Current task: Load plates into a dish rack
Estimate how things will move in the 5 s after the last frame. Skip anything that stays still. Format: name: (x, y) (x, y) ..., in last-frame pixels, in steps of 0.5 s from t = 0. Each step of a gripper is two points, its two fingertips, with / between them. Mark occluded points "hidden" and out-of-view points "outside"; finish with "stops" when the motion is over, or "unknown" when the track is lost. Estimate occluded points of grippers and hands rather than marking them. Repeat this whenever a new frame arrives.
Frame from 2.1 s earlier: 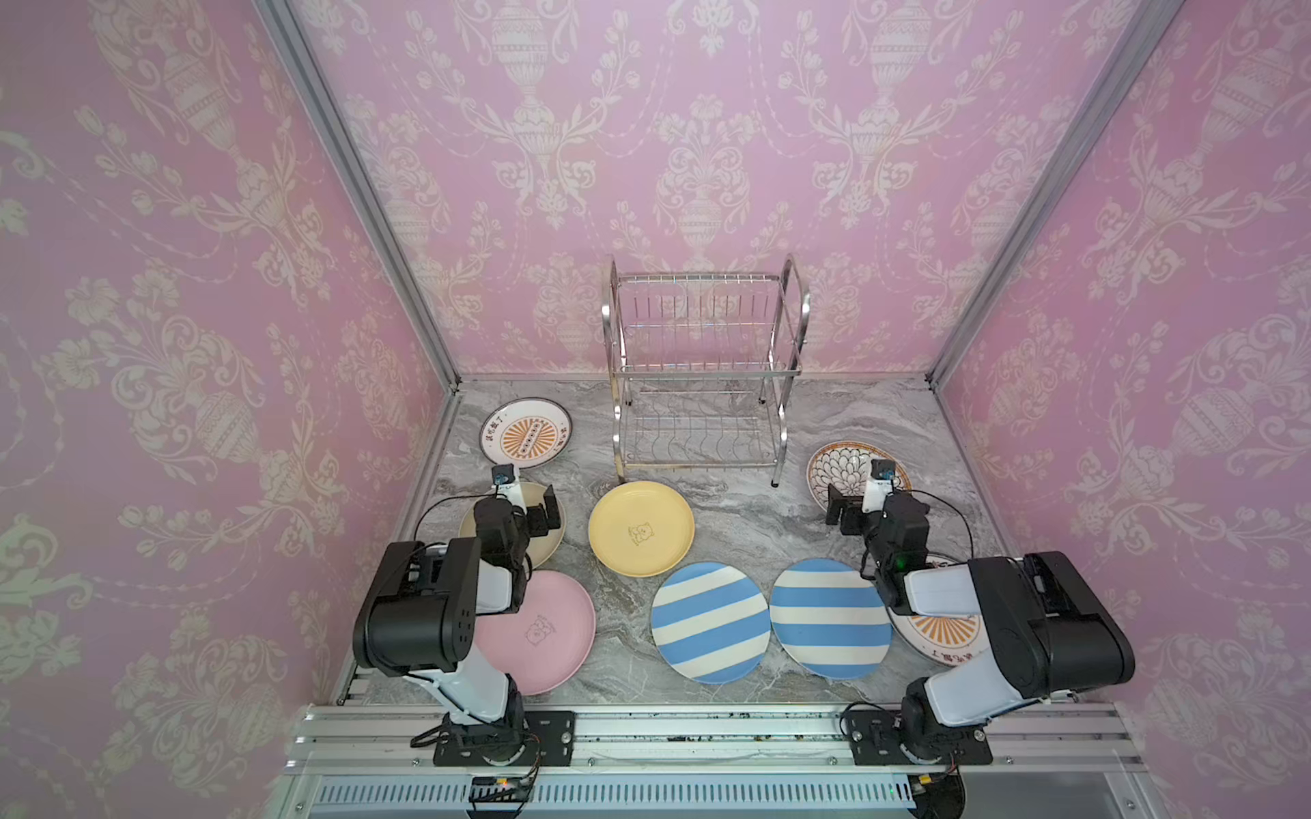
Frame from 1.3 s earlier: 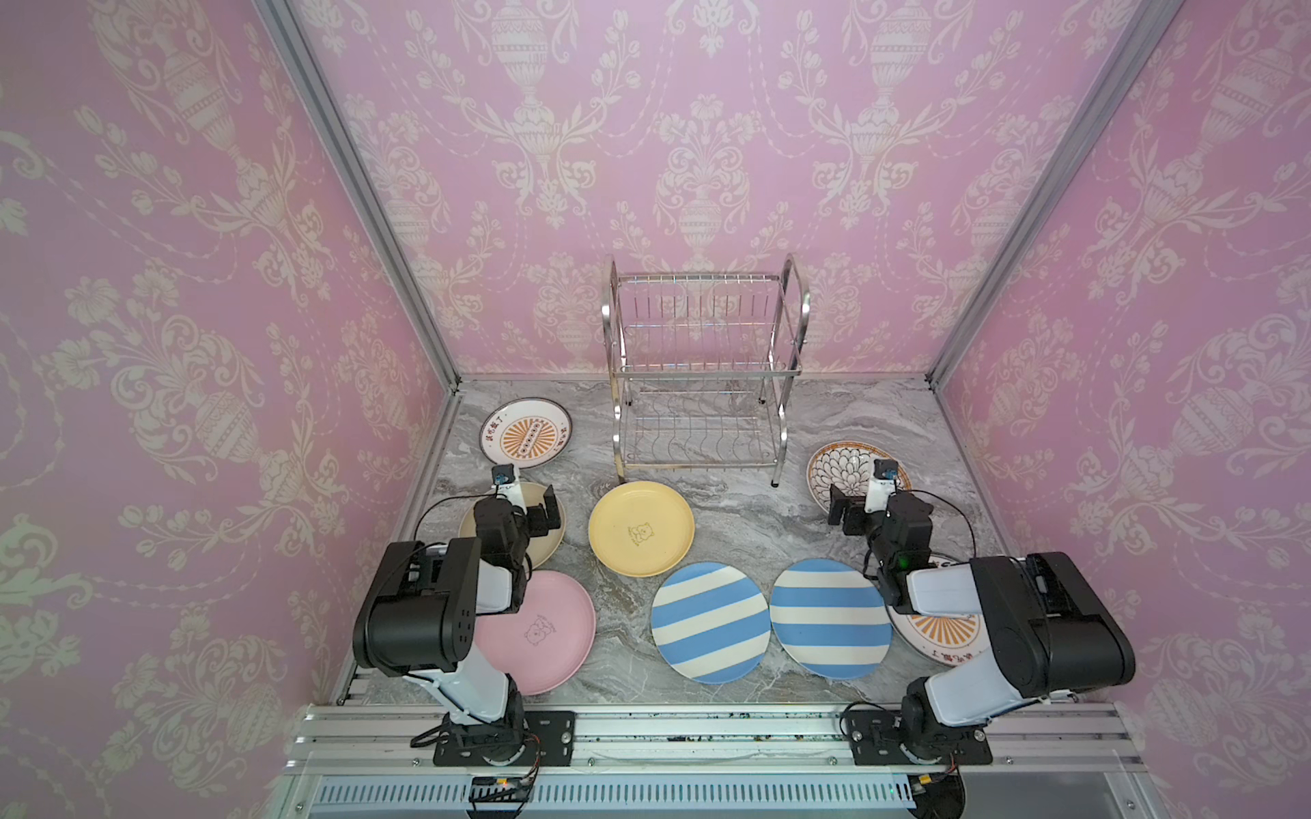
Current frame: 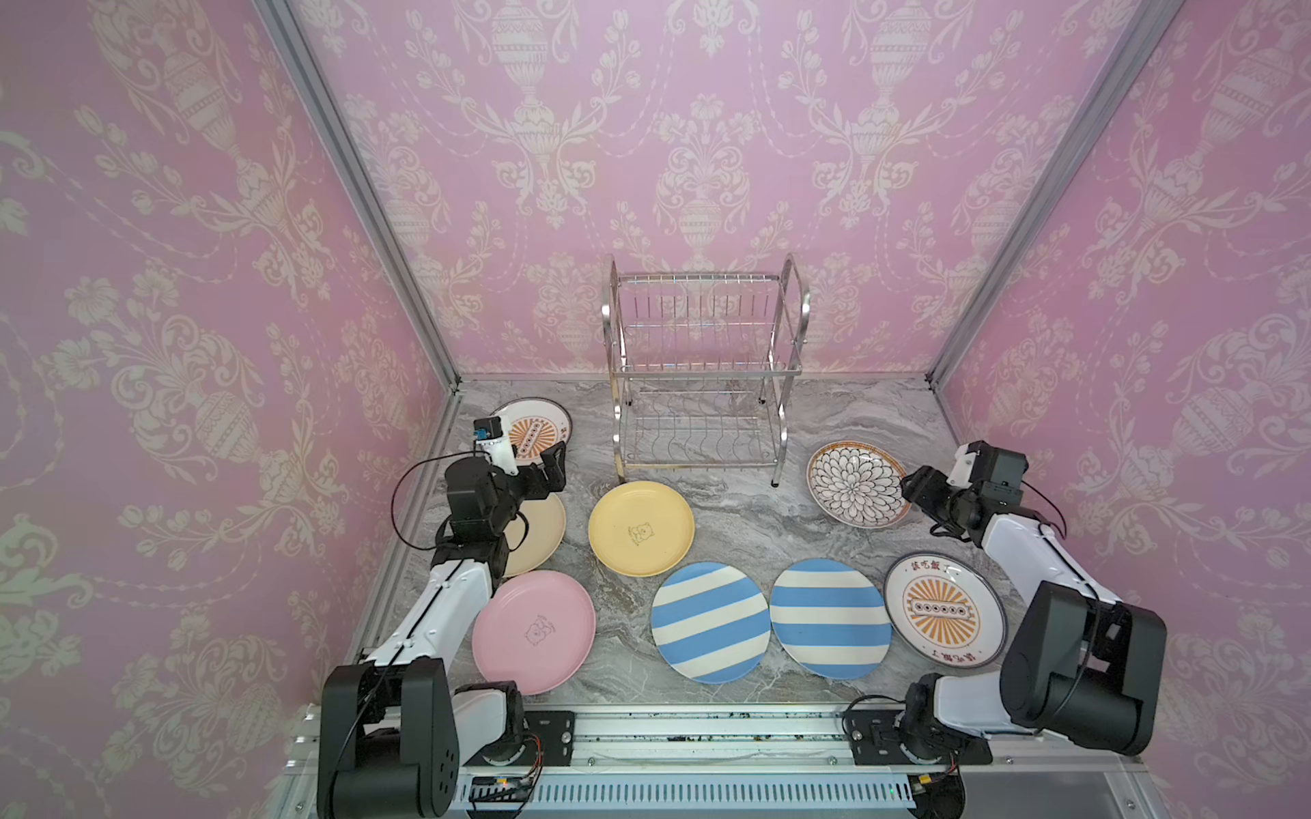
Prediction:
flower-patterned plate with orange rim: (858, 483) (858, 483) (858, 483) (858, 483) (860, 483) (878, 477) (913, 433) (890, 355) (824, 286) (764, 252) (789, 260)
robot's left gripper: (516, 449)/(563, 445) (532, 449)/(575, 447) (537, 445)/(579, 445) (541, 442)/(583, 442) (542, 442)/(584, 443) (542, 439)/(584, 441) (546, 418)/(588, 424) (563, 407)/(601, 418) (573, 410)/(610, 423) (578, 419)/(614, 432) (584, 424)/(617, 437)
robot's right gripper: (903, 481)/(930, 501) (899, 501)/(915, 517) (897, 499)/(910, 512) (897, 501)/(904, 509) (898, 501)/(900, 503) (923, 496)/(926, 498) (980, 441)/(984, 442) (949, 348)/(954, 348) (851, 256)/(856, 255) (790, 238)/(794, 237) (814, 244)/(817, 242)

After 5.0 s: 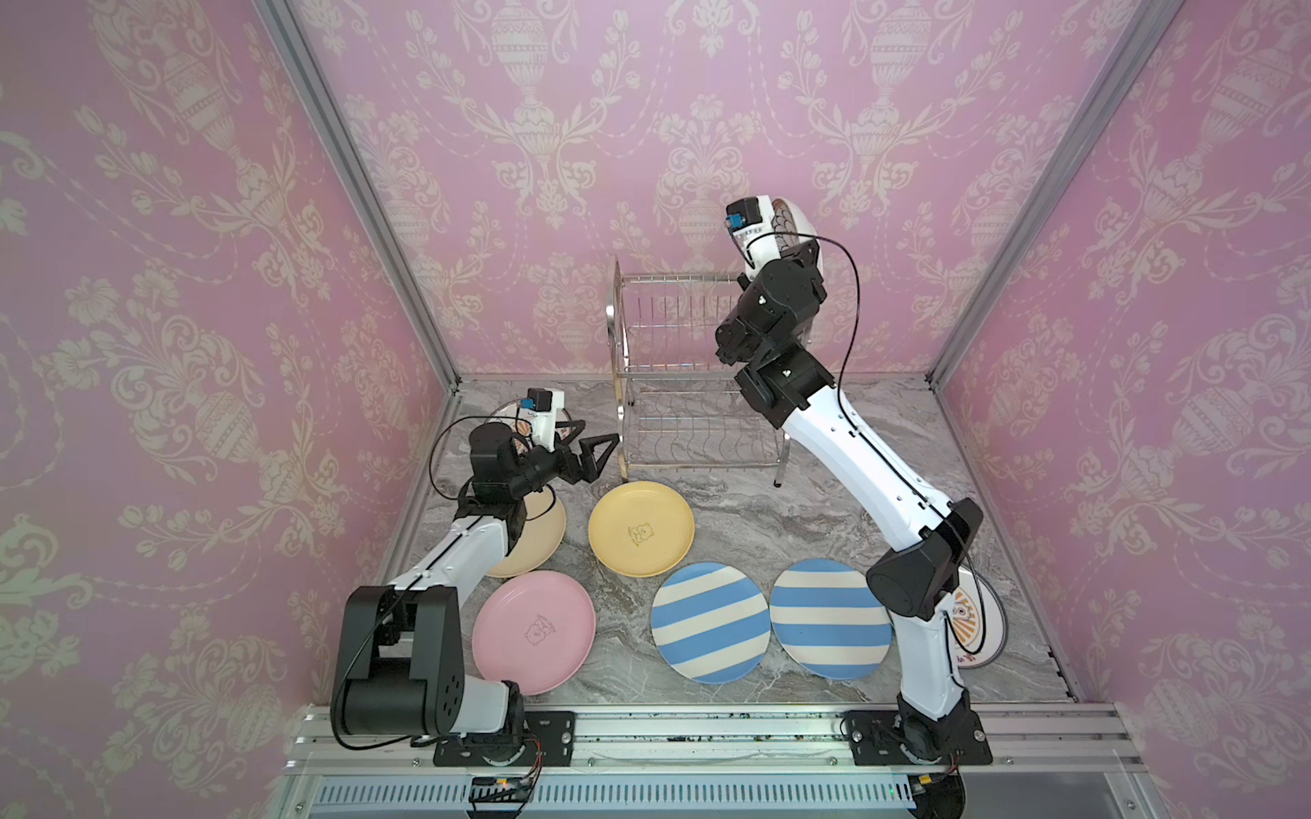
flower-patterned plate with orange rim: (789, 260) (774, 283) (780, 290) stops
robot's left gripper: (584, 424)/(617, 437) (586, 418)/(619, 431) (583, 416)/(615, 430) (581, 416)/(613, 430) (581, 416)/(613, 430) (581, 416)/(613, 430) (581, 415)/(613, 430) (581, 415)/(613, 428) (568, 413)/(605, 423) (563, 422)/(605, 429) (551, 480)/(594, 474)
robot's right gripper: (814, 244)/(817, 242) (781, 257)/(783, 255) (784, 263)/(787, 261) (788, 269)/(791, 267) (792, 272)/(795, 271) (792, 266)/(801, 262) (781, 260)/(809, 247) (791, 251)/(836, 234) (867, 320)/(930, 311) (863, 490)/(914, 493) (750, 525)/(781, 525)

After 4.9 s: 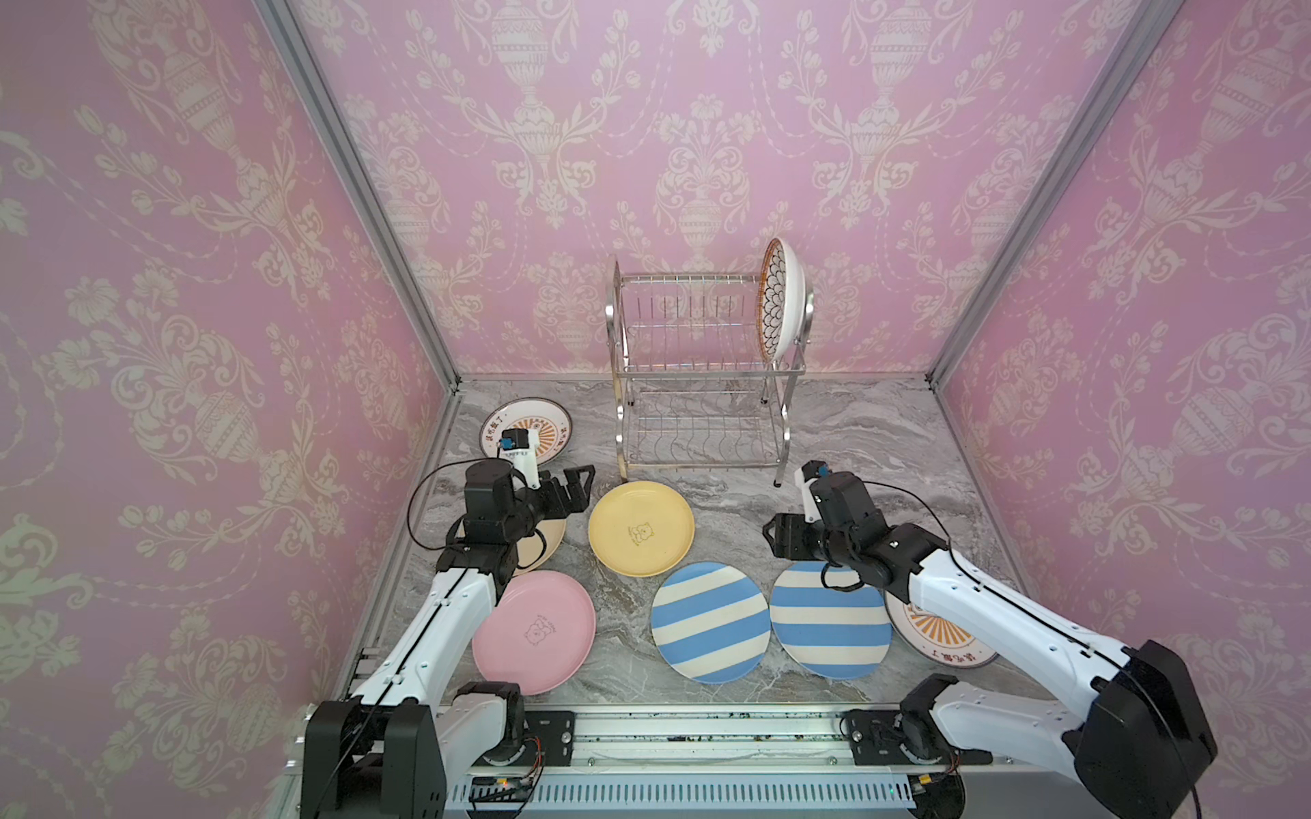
yellow plate: (641, 528) (641, 528) (641, 528) (638, 529) (634, 530) (633, 527) (655, 536) (723, 446) (770, 418) (782, 413) (798, 382)
robot's left gripper: (550, 475)/(593, 470) (557, 491)/(597, 483) (565, 494)/(604, 486) (568, 494)/(607, 487) (566, 491)/(607, 487) (563, 484)/(605, 482) (562, 441)/(606, 446) (590, 387)/(627, 404) (607, 370)/(638, 388) (617, 370)/(645, 388) (632, 378)/(659, 397)
robot's right gripper: (764, 530)/(797, 531) (701, 524)/(725, 525) (679, 516)/(700, 517) (681, 524)/(699, 525) (676, 525)/(684, 525) (678, 509)/(680, 509) (706, 508)/(708, 507) (784, 421)/(787, 421) (839, 399)/(842, 398) (849, 395)/(852, 395) (862, 388)/(865, 388)

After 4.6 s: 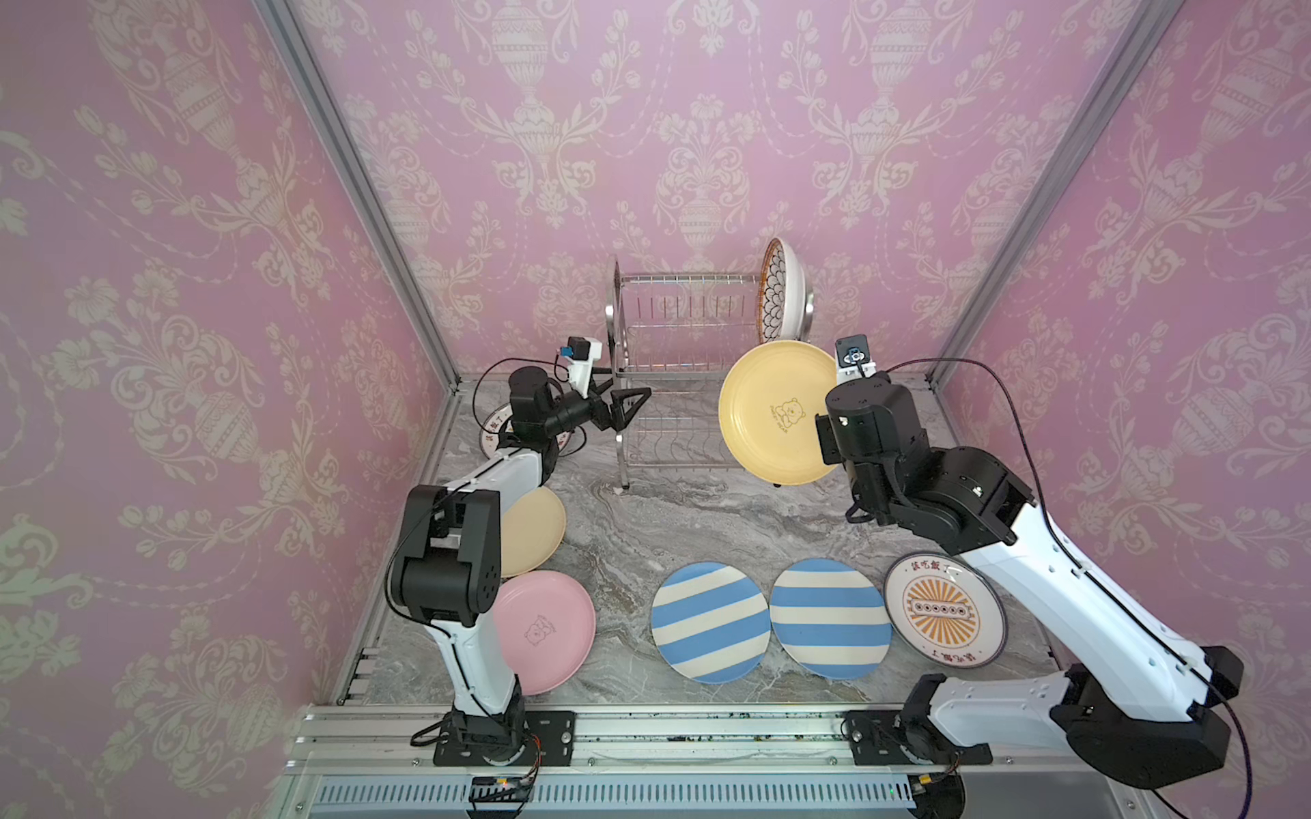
yellow plate: (785, 412) (801, 375) (817, 338) (785, 278) (774, 278) (770, 293) (773, 308) stops
robot's left gripper: (622, 372)/(649, 391) (638, 380)/(664, 401) (650, 404)/(676, 429) (636, 417)/(667, 442) (616, 414)/(651, 439) (608, 421)/(645, 446) (599, 423)/(636, 446) stops
robot's right gripper: (853, 394)/(856, 394) (866, 385)/(869, 384) (892, 323)/(895, 323) (835, 257)/(837, 256) (809, 252)/(811, 251) (792, 258)/(794, 257) (790, 276)/(792, 274) (800, 277)/(802, 276) (801, 278)/(802, 277) stops

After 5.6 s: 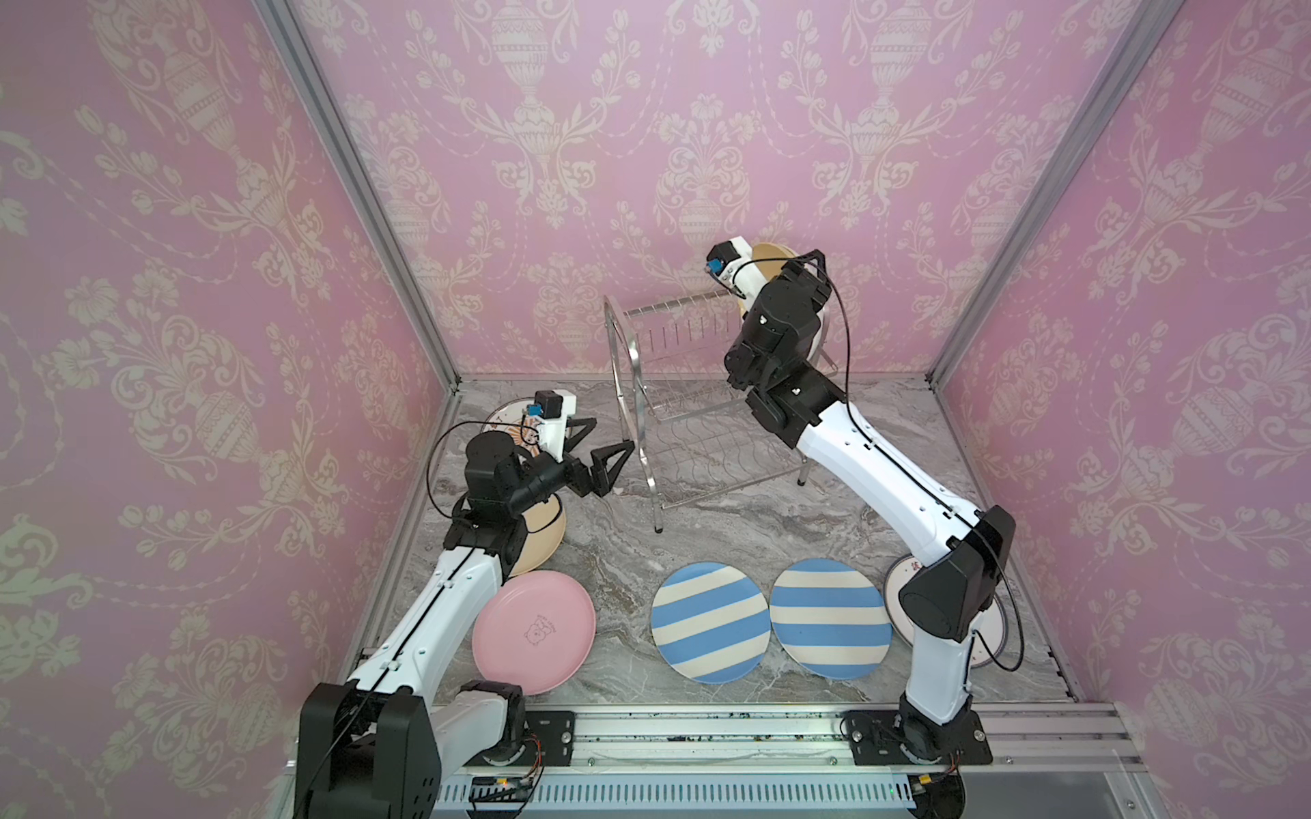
robot's left gripper: (595, 422)/(632, 445) (592, 418)/(631, 438) (580, 410)/(623, 423) (570, 410)/(615, 417) (569, 411)/(614, 416) (571, 420)/(615, 425) stops
robot's right gripper: (799, 277)/(821, 254) (861, 271)/(920, 249) (890, 353)/(950, 342) (855, 415)/(907, 405) (811, 312)/(860, 301) (777, 264)/(824, 256) (781, 215)/(832, 210) (779, 242)/(827, 236) (786, 237)/(835, 233) (792, 244)/(841, 240) (798, 244)/(849, 239)

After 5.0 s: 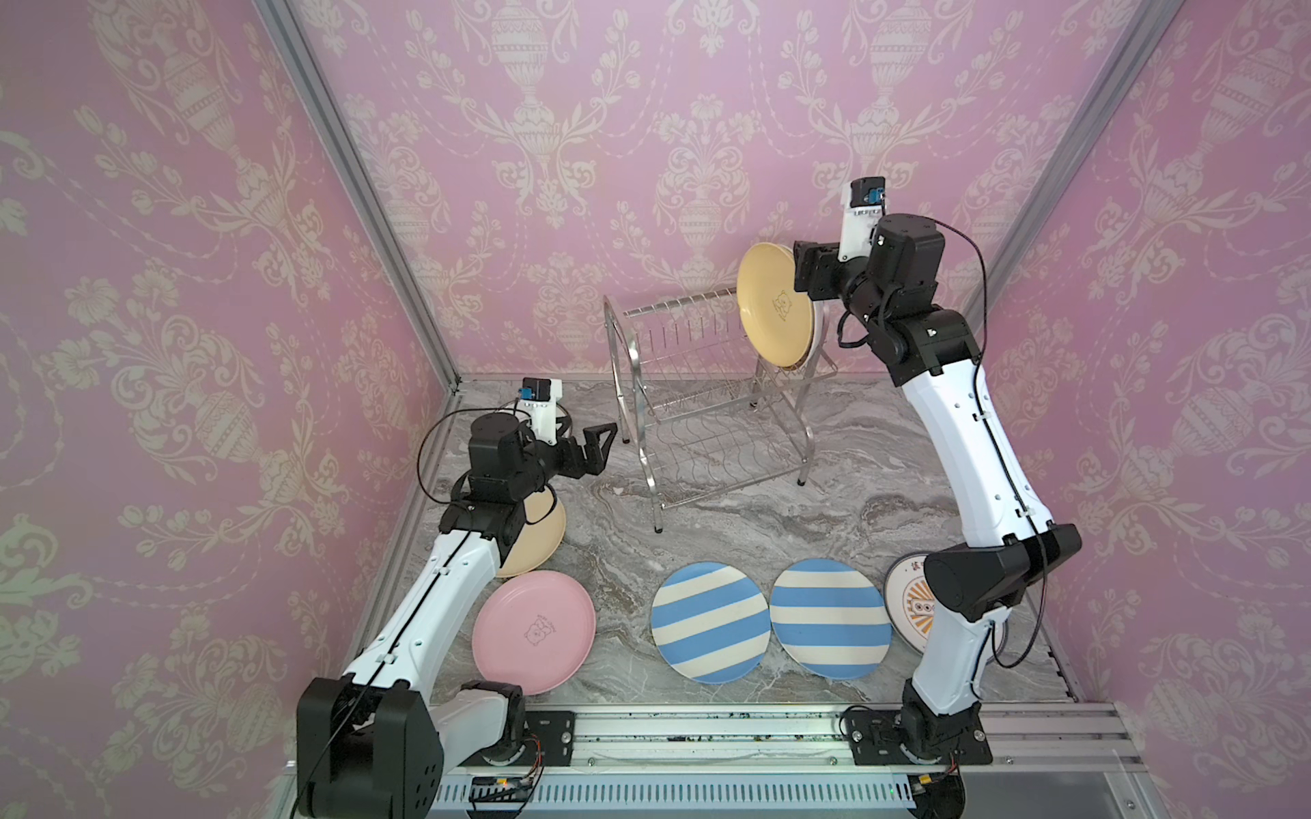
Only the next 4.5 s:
robot's left gripper: (570, 421)/(615, 427) (560, 423)/(608, 429) (565, 488)/(609, 486) (602, 569)/(642, 561) (624, 607)/(664, 603) (642, 630)/(684, 631) (650, 633)/(691, 634) (652, 628)/(694, 629) (646, 620)/(689, 620) (652, 613)/(694, 613)
robot's right gripper: (798, 244)/(849, 239) (820, 379)/(865, 363) (751, 583)/(778, 572) (736, 600)/(763, 593) (732, 589)/(759, 578) (734, 595)/(760, 583) (729, 595)/(751, 585) (731, 592)/(750, 585) stops

